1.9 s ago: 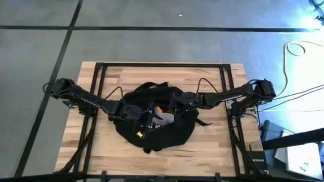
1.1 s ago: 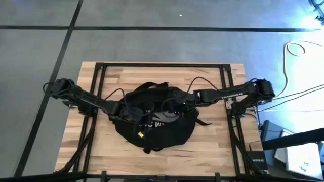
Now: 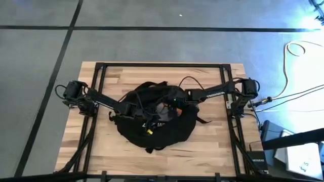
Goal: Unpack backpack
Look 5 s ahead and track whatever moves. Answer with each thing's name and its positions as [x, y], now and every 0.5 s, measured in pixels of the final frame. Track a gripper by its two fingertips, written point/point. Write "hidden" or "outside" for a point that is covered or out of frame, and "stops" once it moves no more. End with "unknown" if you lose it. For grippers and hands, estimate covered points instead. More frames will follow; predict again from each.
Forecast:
black backpack: [156, 118] [155, 118] [153, 124] [152, 125] [153, 125] [153, 127] [151, 129] [147, 129] [147, 127] [149, 124] [152, 122]
translucent pouch with orange trim: [157, 121] [157, 121] [154, 126] [154, 128] [154, 128] [154, 130] [152, 131] [149, 130] [149, 125] [149, 121] [149, 116]
left gripper: [157, 119]/[156, 120] [157, 120]/[155, 121] [156, 123]/[154, 125] [155, 124]/[154, 125] [155, 124]/[154, 126] [153, 125]/[152, 127] [149, 126]/[147, 128] [143, 126]/[142, 128] [139, 125]/[138, 126] [138, 120]/[137, 125] [139, 114]/[136, 125]
right gripper: [163, 104]/[167, 115] [159, 105]/[164, 116] [156, 108]/[162, 120] [156, 110]/[162, 121] [156, 112]/[162, 122] [159, 116]/[163, 124] [158, 119]/[162, 126] [155, 119]/[157, 124] [153, 118]/[154, 120] [154, 115]/[155, 116] [156, 112]/[156, 113]

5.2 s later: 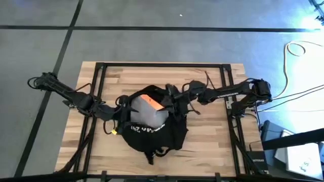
black backpack: [153, 120] [155, 116] [157, 112] [159, 107] [162, 105] [163, 102] [165, 100] [165, 101] [164, 102] [161, 101] [158, 100]
translucent pouch with orange trim: [149, 114] [151, 109] [152, 103] [154, 98] [154, 92] [154, 87] [154, 83] [157, 90] [156, 91] [151, 90] [149, 89]
left gripper: [139, 112]/[136, 124] [138, 110]/[136, 123] [138, 109]/[136, 121] [137, 107]/[136, 120] [138, 108]/[137, 118] [138, 108]/[137, 118] [138, 108]/[137, 117] [139, 108]/[138, 117] [140, 106]/[139, 117] [140, 105]/[141, 115] [135, 102]/[137, 109]
right gripper: [156, 110]/[157, 111] [157, 104]/[158, 105] [158, 98]/[158, 99] [158, 92]/[159, 93] [155, 83]/[155, 84] [156, 73]/[156, 74] [157, 62]/[157, 64] [159, 73]/[159, 75] [157, 77]/[157, 78] [153, 75]/[153, 77] [152, 76]/[152, 78]

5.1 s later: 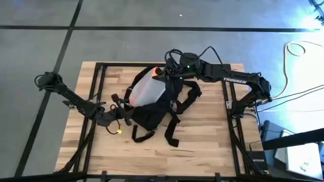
black backpack: [158, 100] [157, 100] [158, 100] [158, 100] [158, 101] [159, 106] [161, 109] [162, 110] [162, 109] [162, 105] [162, 94]
translucent pouch with orange trim: [148, 89] [149, 89] [150, 90] [150, 90] [151, 92] [154, 96] [157, 100] [158, 102] [159, 103] [160, 109] [156, 132]
left gripper: [134, 102]/[136, 108] [128, 100]/[133, 109] [131, 99]/[136, 109] [135, 98]/[139, 109] [139, 104]/[140, 105] [139, 103]/[140, 104] [139, 103]/[140, 104] [139, 103]/[139, 104] [139, 102]/[139, 103] [137, 103]/[138, 104] [136, 115]/[135, 116]
right gripper: [152, 76]/[152, 78] [152, 77]/[152, 78] [152, 77]/[152, 78] [152, 76]/[152, 78] [152, 77]/[152, 79] [164, 83]/[165, 86] [174, 94]/[178, 104] [180, 102]/[185, 114] [181, 109]/[185, 118] [183, 112]/[185, 116] [181, 102]/[182, 105]

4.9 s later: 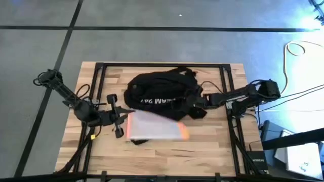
translucent pouch with orange trim: [156, 126] [153, 156] [170, 148] [176, 140] [181, 132] [187, 132] [190, 133] [192, 137] [195, 141] [198, 146] [198, 146]
left gripper: [135, 111]/[135, 112] [139, 133]/[139, 134] [151, 131]/[150, 132] [158, 128]/[157, 130] [165, 125]/[165, 127] [172, 125]/[171, 126] [174, 123]/[175, 129] [168, 117]/[170, 129] [159, 104]/[157, 117] [146, 94]/[147, 107] [142, 103]/[143, 114]
right gripper: [181, 105]/[182, 108] [180, 94]/[180, 97] [182, 92]/[183, 97] [184, 88]/[184, 97] [186, 85]/[185, 98] [179, 99]/[181, 114] [174, 111]/[178, 125] [175, 118]/[177, 131] [181, 127]/[183, 140] [185, 134]/[191, 147] [172, 103]/[175, 116]

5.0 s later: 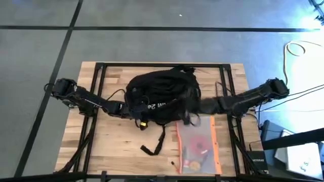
black backpack: [164, 95] [162, 98] [162, 99] [164, 105] [165, 110] [166, 110] [166, 110] [166, 110] [166, 110] [168, 110] [169, 110]
left gripper: [142, 103]/[143, 114] [139, 104]/[140, 115] [144, 94]/[145, 106] [151, 95]/[151, 104] [152, 103]/[152, 106] [152, 105]/[152, 107] [152, 105]/[152, 107] [152, 105]/[152, 107] [152, 106]/[152, 108] [154, 109]/[154, 111] [156, 114]/[154, 118]
right gripper: [172, 103]/[175, 116] [166, 96]/[167, 109] [163, 101]/[166, 113] [166, 106]/[169, 117] [170, 103]/[172, 113] [169, 98]/[170, 108] [168, 96]/[169, 105] [168, 95]/[169, 102] [168, 94]/[169, 99] [170, 92]/[171, 95] [173, 90]/[173, 93]

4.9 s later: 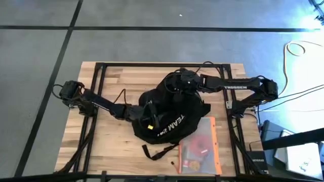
black backpack: [170, 110] [168, 110] [165, 112] [161, 112] [157, 111] [157, 111] [157, 111] [159, 111] [159, 106] [158, 102] [157, 102]
left gripper: [156, 113]/[155, 116] [157, 115]/[152, 125] [160, 115]/[156, 124] [161, 114]/[158, 122] [155, 113]/[154, 118] [153, 115]/[151, 120] [148, 119]/[145, 125] [144, 122]/[142, 126] [146, 115]/[145, 117] [146, 108]/[145, 110] [146, 107]/[145, 109]
right gripper: [173, 90]/[173, 93] [173, 90]/[173, 92] [171, 91]/[171, 94] [169, 93]/[170, 95] [168, 94]/[168, 97] [168, 95]/[169, 98] [167, 97]/[169, 103] [166, 103]/[169, 111] [167, 108]/[169, 113] [169, 109]/[170, 112] [173, 110]/[175, 113]

